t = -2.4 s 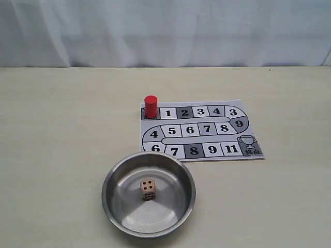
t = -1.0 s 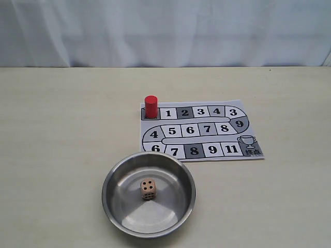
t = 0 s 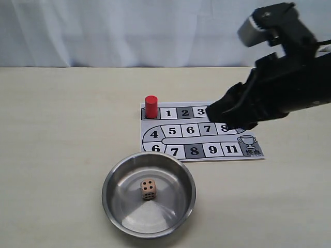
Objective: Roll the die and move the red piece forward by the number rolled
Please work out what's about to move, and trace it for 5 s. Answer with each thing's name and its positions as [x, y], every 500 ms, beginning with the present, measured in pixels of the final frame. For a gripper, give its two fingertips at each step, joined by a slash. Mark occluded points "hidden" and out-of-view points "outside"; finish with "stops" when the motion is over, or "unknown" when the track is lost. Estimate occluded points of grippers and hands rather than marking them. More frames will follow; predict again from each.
wooden die: [148, 189] [148, 189] [148, 189] [148, 189] [148, 189] [148, 189] [146, 183] [198, 154] [261, 133] hidden [277, 135]
robot's right gripper: [206, 115]/[227, 102] [153, 157]/[173, 138] [146, 192]/[168, 173] [134, 189]/[160, 172] [133, 192]/[159, 176] [135, 192]/[157, 178] [137, 187]/[154, 176] [146, 159]/[163, 148] [245, 130]/[263, 124] outside [280, 121]/[311, 122]

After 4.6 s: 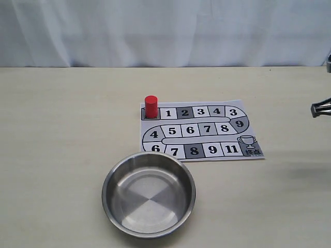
wooden die: hidden [277, 135] [243, 124] stops
robot's right gripper: outside [275, 120]/[310, 121] [272, 119]/[307, 120] [272, 118]/[307, 119] [260, 113]/[290, 113] [250, 102]/[259, 101] [246, 133]/[248, 133] [250, 138]/[251, 137] [251, 135]/[252, 135] [209, 109]/[217, 106] [154, 92]/[176, 85]

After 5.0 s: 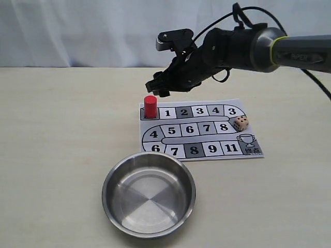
red cylinder piece: [151, 107] [151, 107] [151, 107] [151, 107] [151, 103] [163, 103] [179, 103] [190, 103] [195, 100] [204, 104] [212, 97]
robot's right gripper: [154, 92]/[176, 85] [142, 96]/[164, 91] [136, 101]/[157, 95] [138, 104]/[156, 98] [140, 101]/[153, 97] [157, 96]/[170, 92] [164, 91]/[177, 87] [177, 101]/[189, 98] [179, 100]/[192, 97] [194, 103]/[207, 101] [198, 95]/[211, 92]

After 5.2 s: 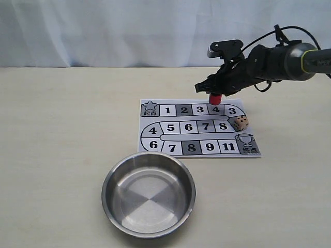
red cylinder piece: [216, 95] [217, 98] [218, 102] stops
robot's right gripper: [206, 90]/[219, 88] [209, 94]/[222, 92] [208, 100]/[223, 98] [205, 99]/[227, 96] [210, 81]/[227, 79] [248, 104]/[250, 104] [280, 113]/[282, 113] [329, 108]/outside outside stops

